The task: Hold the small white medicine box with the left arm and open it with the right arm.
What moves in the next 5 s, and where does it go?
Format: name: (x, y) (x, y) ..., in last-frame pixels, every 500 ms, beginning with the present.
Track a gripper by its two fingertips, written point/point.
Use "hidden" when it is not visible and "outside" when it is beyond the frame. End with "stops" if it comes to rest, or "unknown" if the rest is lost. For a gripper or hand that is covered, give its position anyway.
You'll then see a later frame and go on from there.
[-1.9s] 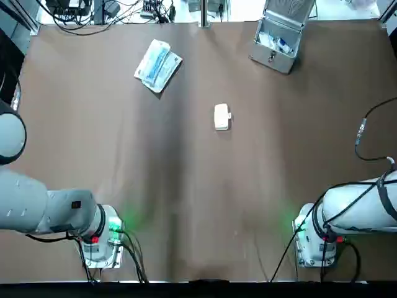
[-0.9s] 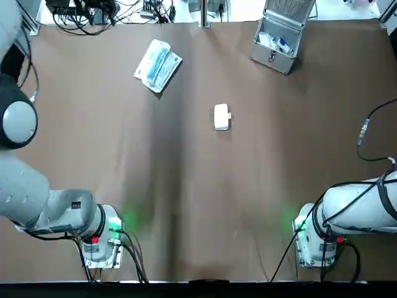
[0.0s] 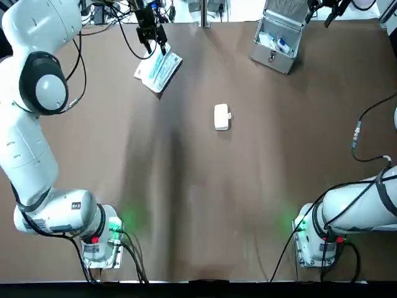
left gripper: (164, 54)/(150, 53) (170, 53)/(161, 54) (176, 55)/(170, 59) (185, 58)/(180, 67) (196, 61)/(190, 76) (207, 71)/(200, 88) (212, 83)/(204, 100) (214, 91)/(207, 110) (214, 93)/(208, 112) (216, 97)/(210, 114) (219, 100)/(213, 116)
right gripper: (306, 22)/(326, 27) (290, 36)/(308, 40) (283, 52)/(292, 54) (275, 66)/(279, 68) (265, 79)/(267, 80) (259, 87)/(261, 88) (255, 95)/(257, 96) (251, 102)/(253, 103) (247, 104)/(249, 105) (245, 106)/(247, 107) (242, 106)/(244, 107)

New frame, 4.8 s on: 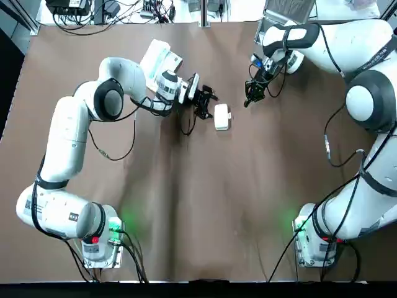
right gripper: (244, 106)/(246, 107) (239, 106)/(240, 107) (238, 110)/(240, 111) (237, 113)/(239, 115) (235, 117)/(237, 118) (234, 116)/(236, 117) (232, 118)/(234, 119) (230, 119)/(232, 120) (229, 119)/(231, 120) stops

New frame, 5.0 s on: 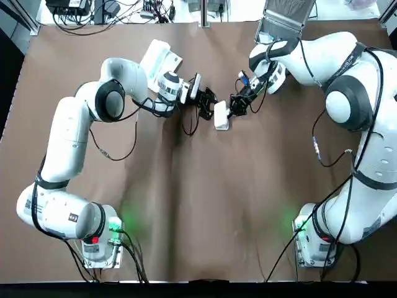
left gripper: (220, 104)/(215, 115) (220, 103)/(215, 115) (219, 103)/(215, 114) (219, 102)/(214, 114) (218, 101)/(213, 114) (217, 95)/(211, 111) (213, 87)/(207, 105) (202, 76)/(195, 94) (184, 56)/(177, 74) (164, 32)/(156, 52) (148, 25)/(142, 43)
right gripper: (227, 117)/(229, 118) (226, 115)/(228, 117) (224, 114)/(226, 116) (221, 115)/(223, 116) (216, 115)/(218, 117) (216, 115)/(218, 116) (213, 114)/(215, 115) (210, 115)/(212, 116) (208, 118)/(210, 120) (206, 122)/(208, 123) (206, 124)/(208, 125)

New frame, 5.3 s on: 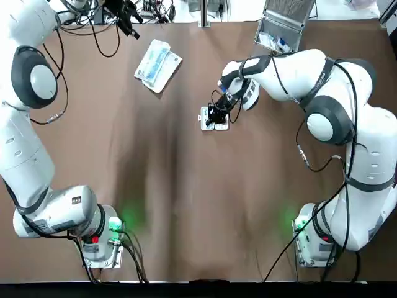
left gripper: (142, 22)/(138, 38) (134, 14)/(138, 26) (127, 14)/(127, 22) (119, 14)/(116, 19) outside outside outside outside outside outside outside
right gripper: (206, 124)/(208, 125) (206, 124)/(208, 125) (209, 113)/(211, 115) (212, 101)/(214, 103) (237, 83)/(239, 84) (267, 63)/(269, 64) (297, 42)/(301, 43) (315, 21)/(325, 22) outside outside outside

